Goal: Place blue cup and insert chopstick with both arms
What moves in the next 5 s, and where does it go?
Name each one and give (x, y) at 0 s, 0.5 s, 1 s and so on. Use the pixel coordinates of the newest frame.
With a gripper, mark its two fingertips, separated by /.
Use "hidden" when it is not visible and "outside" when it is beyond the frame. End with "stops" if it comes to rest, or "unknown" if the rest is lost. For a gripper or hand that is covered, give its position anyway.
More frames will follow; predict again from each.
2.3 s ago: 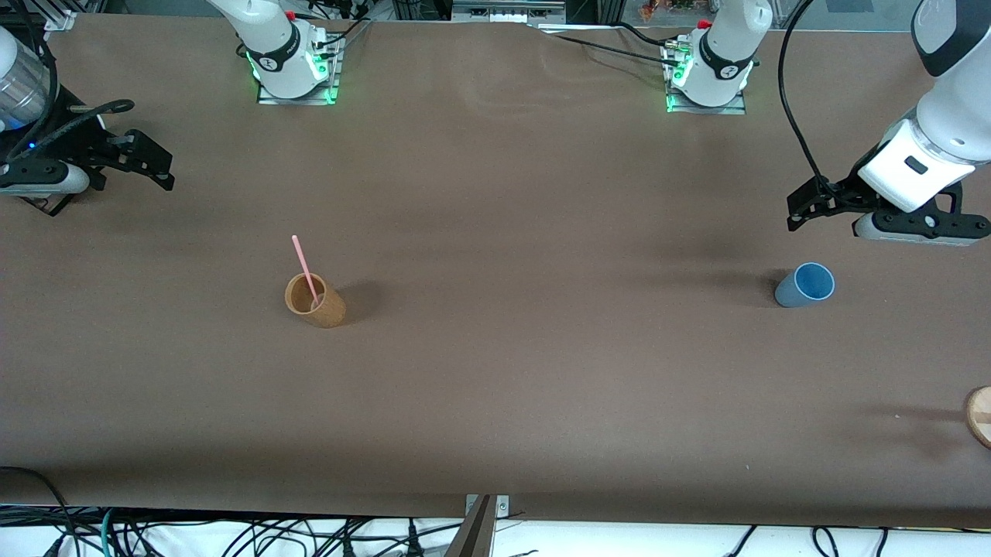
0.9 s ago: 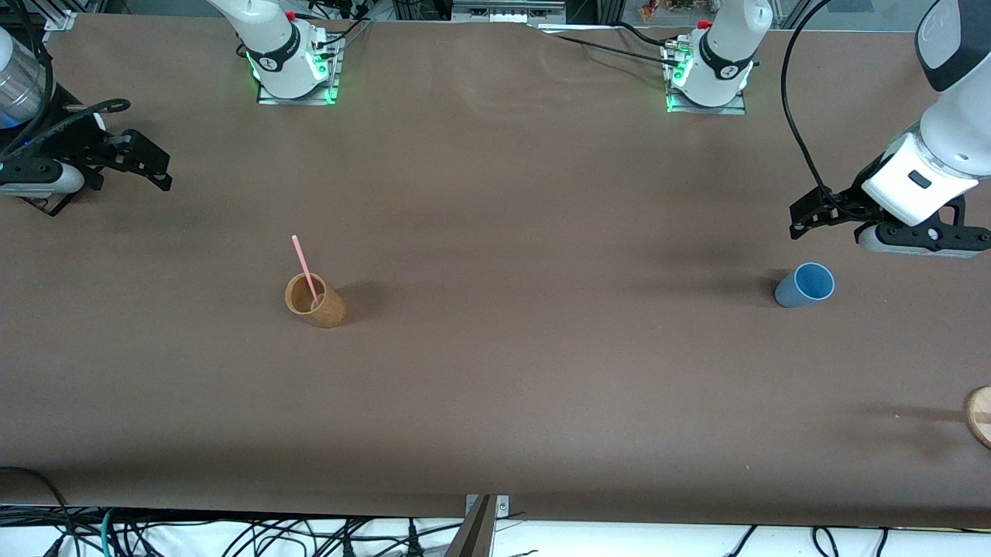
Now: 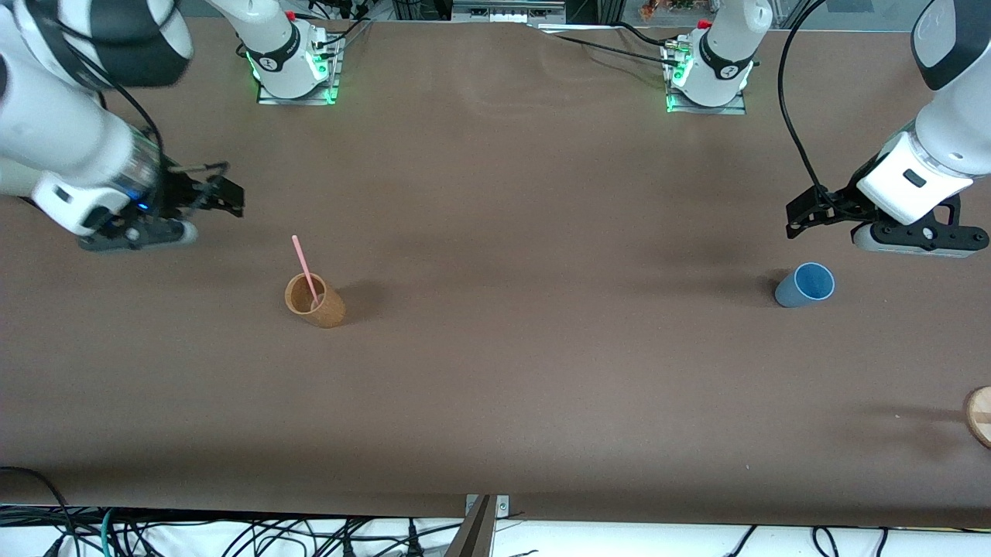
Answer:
blue cup: (805, 285) (805, 285) (805, 285) (805, 285) (805, 285) (805, 285) (803, 284) (801, 284) (787, 287) (727, 285) (640, 272)
pink chopstick: (308, 275) (308, 275) (308, 275) (308, 275) (308, 275) (297, 262) (283, 229) (293, 174) (319, 149) (368, 163) (395, 175)
robot's left gripper: (791, 232)/(850, 236) (791, 232)/(850, 236) (791, 231)/(850, 236) (791, 230)/(850, 235) (806, 252)/(860, 253) (842, 283)/(893, 289) (815, 281)/(858, 287) (817, 280)/(827, 282) (812, 291)/(815, 291) (746, 285)/(748, 286) (633, 267)/(635, 267)
robot's right gripper: (185, 220)/(241, 214) (248, 257)/(295, 251) (273, 262)/(314, 257) (294, 258)/(310, 256) (300, 257)/(306, 256) (289, 247)/(293, 246) (250, 185)/(255, 184) (228, 103)/(234, 102) (298, 107)/(303, 105) (352, 109)/(358, 107) (382, 129)/(387, 128)

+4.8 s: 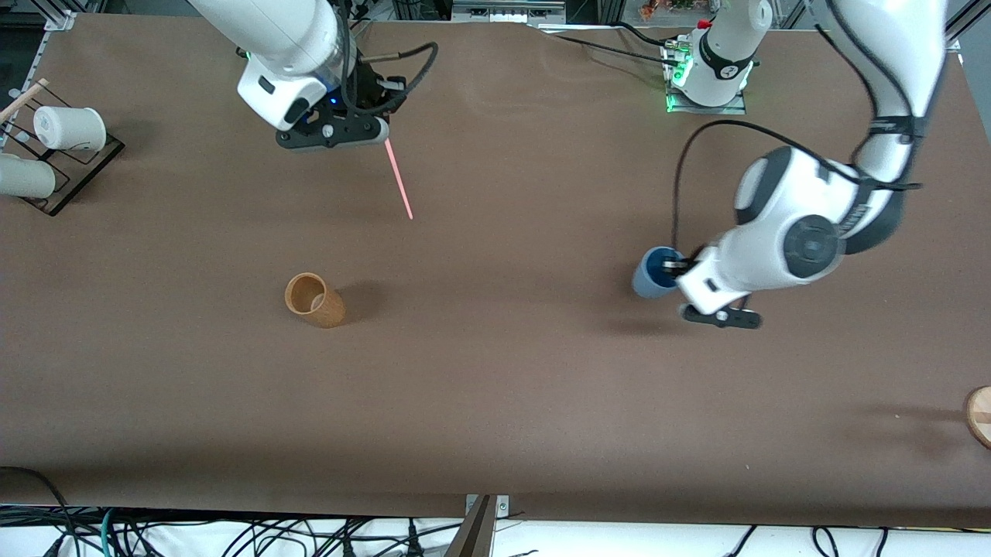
blue cup: (658, 272) (615, 271) (571, 269) (537, 266) stops
pink chopstick: (396, 170) (392, 181) (388, 191) (384, 200) (407, 183) (466, 182) (541, 192) (541, 208) (535, 221) (540, 235) (542, 238)
robot's left gripper: (678, 273)/(681, 273) (600, 266)/(602, 266) (554, 255)/(556, 256) (544, 254)/(563, 256) (577, 230)/(627, 237) (720, 252)/(778, 260) (790, 225)/(852, 232) (786, 218)/(848, 226) stops
robot's right gripper: (378, 118)/(384, 117) (380, 138)/(385, 138) (373, 150)/(379, 150) (371, 151)/(377, 151) (385, 141)/(390, 141) (481, 114)/(487, 115) (546, 150)/(551, 151) (545, 164)/(550, 165) (540, 183)/(544, 184) (534, 197)/(550, 202) (468, 223)/(517, 237)

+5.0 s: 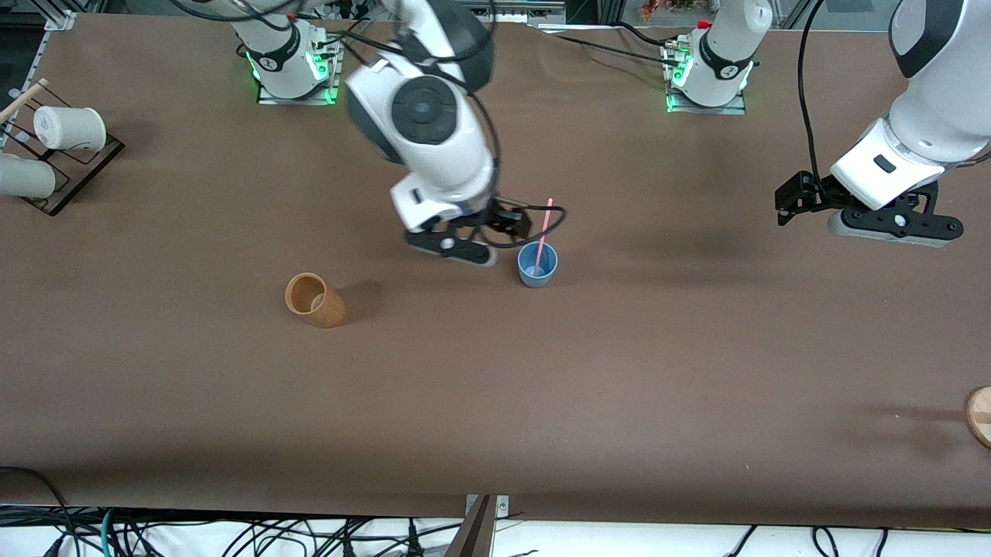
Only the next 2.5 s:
robot's right gripper: (461, 224)/(511, 237) (264, 218)/(322, 214) (132, 199)/(193, 190) (130, 197)/(192, 188) (126, 201)/(188, 193) (122, 201)/(186, 194)

